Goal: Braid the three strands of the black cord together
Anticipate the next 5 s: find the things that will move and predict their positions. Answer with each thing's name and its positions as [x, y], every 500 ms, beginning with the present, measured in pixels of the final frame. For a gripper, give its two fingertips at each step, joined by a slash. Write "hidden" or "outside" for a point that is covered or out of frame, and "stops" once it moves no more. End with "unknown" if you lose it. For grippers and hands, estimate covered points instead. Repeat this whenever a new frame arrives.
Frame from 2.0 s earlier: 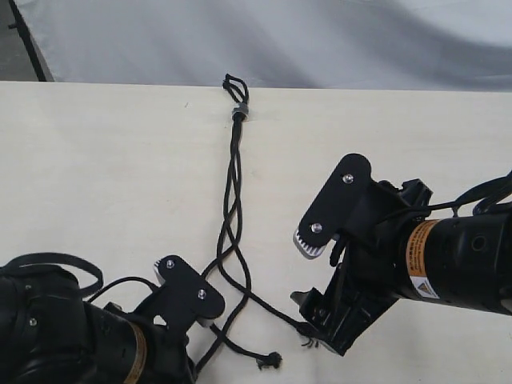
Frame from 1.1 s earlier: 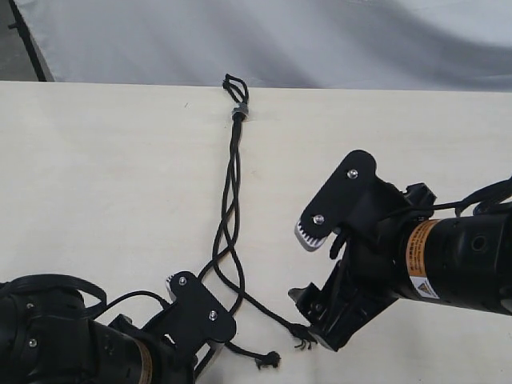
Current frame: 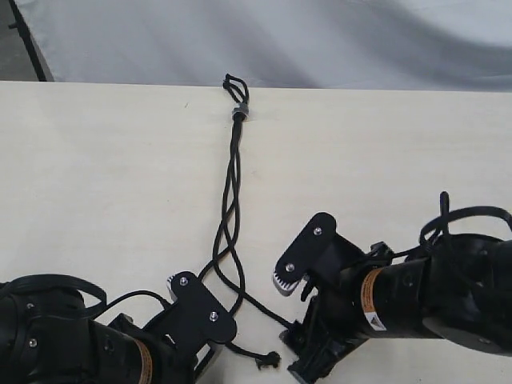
black three-strand cord: [231, 243] [232, 243] [232, 243] [241, 244] [282, 242] [282, 242] [282, 242] [282, 242] [276, 246] [262, 251] [253, 250]
robot's left gripper: outside outside outside outside outside [193, 356]/outside [217, 355]/outside [241, 367]/outside outside outside outside
robot's right gripper: [284, 341]/[316, 288] [318, 304]/[318, 304] [291, 324]/[306, 301] [294, 334]/[302, 322] [328, 371]/[329, 369] [325, 370]/[326, 368] [324, 370]/[325, 368] [323, 370]/[324, 368] [323, 370]/[324, 368] [321, 369]/[322, 367] outside/[341, 341]

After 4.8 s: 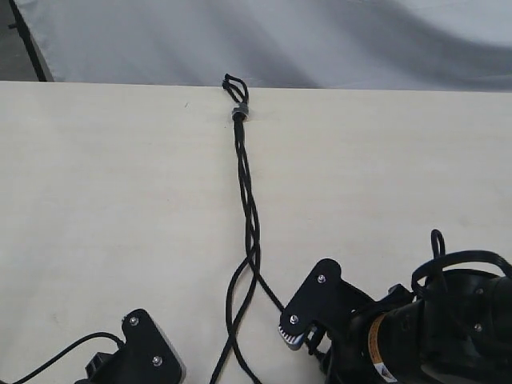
black three-strand cord: [254, 251] [251, 249] [248, 247] [244, 243] [245, 247] [242, 250] [243, 250] stops
robot's left gripper: outside outside outside outside outside outside outside outside [117, 249]/[121, 256] [103, 229]/[104, 233] [103, 223]/[105, 227]
robot's right gripper: [322, 378]/[330, 361] [275, 373]/[305, 315] [247, 379]/[248, 376] [302, 301]/[302, 300] [310, 327]/[310, 326] outside [324, 353]/[325, 352] [271, 382]/[304, 284] [422, 221]/[478, 68] outside outside

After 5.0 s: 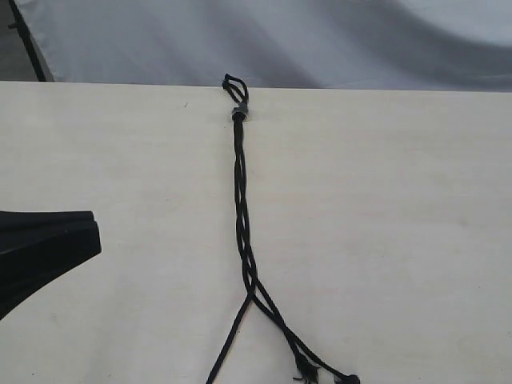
robot's left gripper: [103, 223]/[105, 227] [103, 223]/[105, 227] [68, 185]/[70, 188] outside outside outside outside stops
robot's right gripper: outside outside outside outside outside outside outside outside [510, 332]/outside [405, 307]/[467, 214] [502, 226]/outside

